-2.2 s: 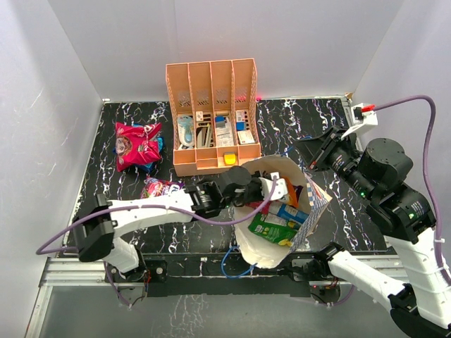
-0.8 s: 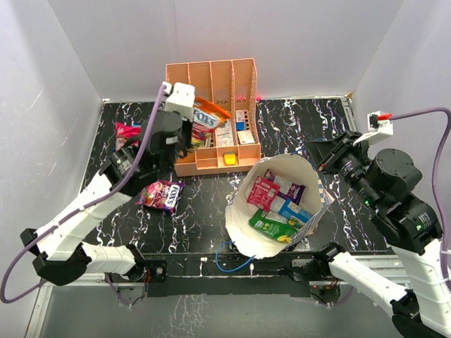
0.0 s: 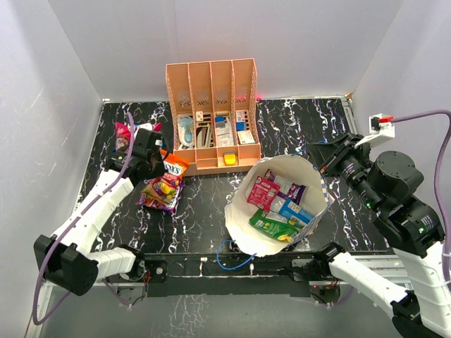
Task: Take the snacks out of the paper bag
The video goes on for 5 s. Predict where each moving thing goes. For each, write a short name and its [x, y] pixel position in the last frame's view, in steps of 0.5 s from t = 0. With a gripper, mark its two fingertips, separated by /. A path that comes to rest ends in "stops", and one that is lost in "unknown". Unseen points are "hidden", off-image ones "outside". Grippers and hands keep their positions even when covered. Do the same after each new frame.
blue checkered paper bag: [278, 205] [283, 197] [299, 171] [293, 158] [286, 168] [287, 173] [289, 176] [308, 162] [319, 152] [291, 164] [291, 167]
orange Fox's candy packet: [166, 178] [162, 187] [161, 189] [163, 193] [166, 195] stops
green Fox's candy packet: [274, 225] [278, 214] [289, 181] [280, 163] [275, 176] [273, 182] [273, 186] [296, 178] [312, 173] [291, 181] [289, 186]
blue snack packet: [293, 210] [293, 210] hidden hidden [296, 182] [296, 184] [297, 187] [317, 176] [330, 167] [307, 172] [305, 173]
small red snack packet: [263, 193] [274, 185] [308, 161] hidden [290, 158] [290, 163] [290, 169] [309, 158] [321, 149] [290, 155] [286, 160]
dark purple snack packet: [285, 188] [285, 188] hidden hidden [305, 166] [307, 170] [309, 176] hidden hidden hidden hidden
robot's left gripper: [159, 170]/[159, 170] [152, 183]/[152, 183] [150, 181]/[150, 181] [145, 184]/[153, 182] [145, 166]/[169, 159] [202, 153]/[216, 149] [218, 167]/[229, 164] [253, 147]/[253, 147] [282, 151]/[282, 151] [252, 198]/[252, 198] [248, 219]/[249, 219]
robot's right gripper: [309, 143]/[309, 143] [313, 134]/[314, 134] [338, 99]/[339, 99] [292, 116]/[293, 115] [313, 138]/[314, 138] [311, 144]/[312, 144] [315, 142]/[316, 142] [343, 108]/[343, 108] [365, 75]/[366, 75] [305, 142]/[306, 142] [301, 160]/[302, 160]

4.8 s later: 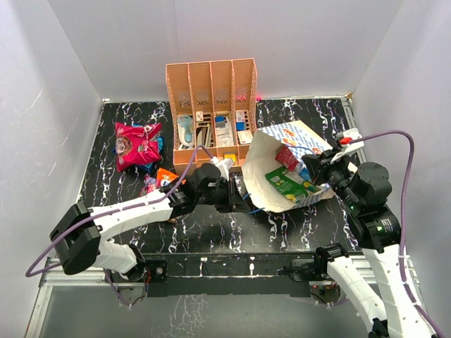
blue checkered paper bag: [290, 166] [291, 170] [297, 178] [294, 179] [299, 180] [301, 181] [302, 180] [304, 182] [305, 180] [303, 181] [306, 194]
green Fox's candy packet: [289, 184] [288, 188] [290, 194] [293, 193] [295, 194] [296, 196] [297, 195] hidden [292, 187] [282, 178] [207, 151]
blue snack packet: [305, 173] hidden hidden [309, 175] [312, 178] [312, 178] [311, 177] [315, 186] [313, 189] [312, 190] [314, 196]
small red snack packet: [288, 158] [284, 164] hidden [283, 166] [283, 166] [283, 166] [285, 164] [279, 167] [282, 171] [288, 185] [292, 191]
dark purple snack packet: hidden hidden hidden hidden [304, 165] [304, 164] [306, 163] [301, 164] [301, 163] [300, 165] [294, 175]
robot's left gripper: [249, 209]/[249, 209] [231, 221]/[244, 225] [234, 206]/[247, 219] [264, 205]/[270, 226] [279, 198]/[279, 212] [284, 197]/[282, 213] [287, 195]/[286, 197] [286, 189]/[286, 189] [280, 181]/[280, 181] [264, 171]/[264, 171] [195, 154]/[195, 154]
robot's right gripper: [303, 155]/[304, 154] [301, 177]/[301, 177] [307, 190]/[307, 191] [306, 164]/[306, 164] [312, 150]/[312, 150] [317, 139]/[317, 139] [315, 138]/[316, 138] [319, 137]/[320, 137] [324, 136]/[325, 136] [329, 137]/[329, 137] [329, 139]/[330, 139]

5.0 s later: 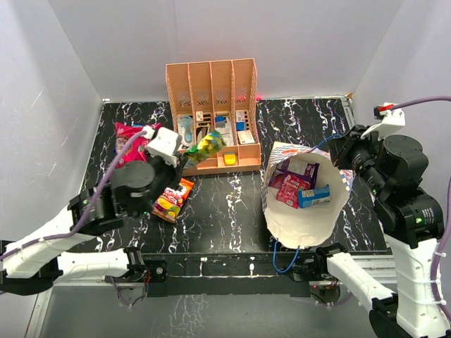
green Fox's candy packet: [203, 149] [174, 182] [178, 192] [178, 199] [186, 202] [190, 203] stops
robot's left gripper: [187, 155]/[187, 155] [171, 176]/[171, 176] [173, 185]/[173, 185] [164, 195]/[164, 195] [155, 183]/[167, 178] [200, 162]/[213, 161] [283, 204]/[292, 225] [294, 199]/[300, 215] [295, 183]/[306, 201] [301, 190]/[310, 207] [304, 200]/[304, 201]
robot's right gripper: [328, 139]/[329, 139] [325, 139]/[326, 139] [322, 140]/[323, 140] [323, 141]/[324, 141] [321, 141]/[322, 141] [319, 143]/[319, 143] stops

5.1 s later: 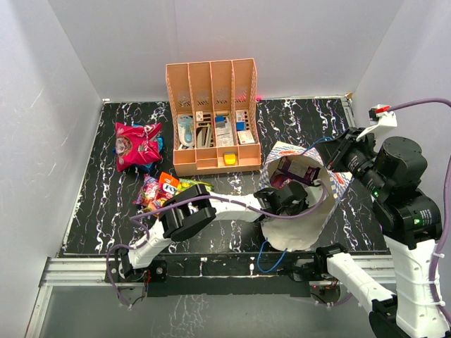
blue snack packet: hidden [304, 193] [279, 191] [233, 189] [187, 186] [170, 188] [169, 192] stops
robot's left gripper: [303, 201]/[303, 201] [302, 192]/[302, 192] [250, 197]/[250, 197] [193, 180]/[193, 180] [172, 187]/[172, 187] [169, 193]/[169, 193] [160, 195]/[174, 194] [178, 166]/[199, 170] [233, 164]/[245, 175] [272, 190]/[287, 204] [273, 194]/[287, 209]

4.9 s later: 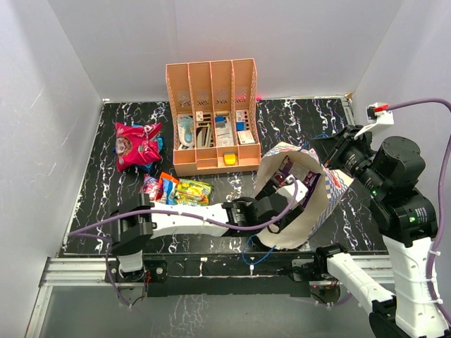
small red snack packet: [286, 193] [285, 192] [282, 189] [280, 189] [279, 186] [279, 187] [269, 190] [243, 189] [211, 177] hidden hidden
robot's left gripper: [274, 193]/[288, 208] [278, 190]/[293, 207] [271, 181]/[285, 197] [268, 180]/[281, 196] [273, 189]/[275, 193] [276, 189]/[279, 193] [271, 196]/[273, 201] [247, 189]/[249, 194] [188, 176]/[192, 178] [180, 186]/[184, 189] [177, 193]/[183, 197]

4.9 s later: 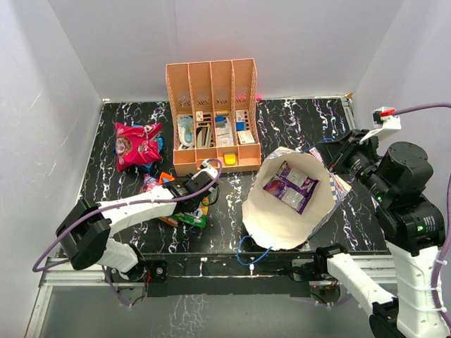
small red snack packet: hidden [191, 206] [201, 216] [208, 224] stops
robot's left gripper: [180, 193]/[183, 195] [176, 188]/[189, 196] [209, 170]/[225, 180] [252, 190]/[264, 209] [283, 194]/[291, 208] [291, 189]/[291, 214] [301, 180]/[298, 204] [304, 187]/[300, 209] [302, 186]/[301, 191] [298, 188]/[298, 188] [297, 188]/[297, 188]

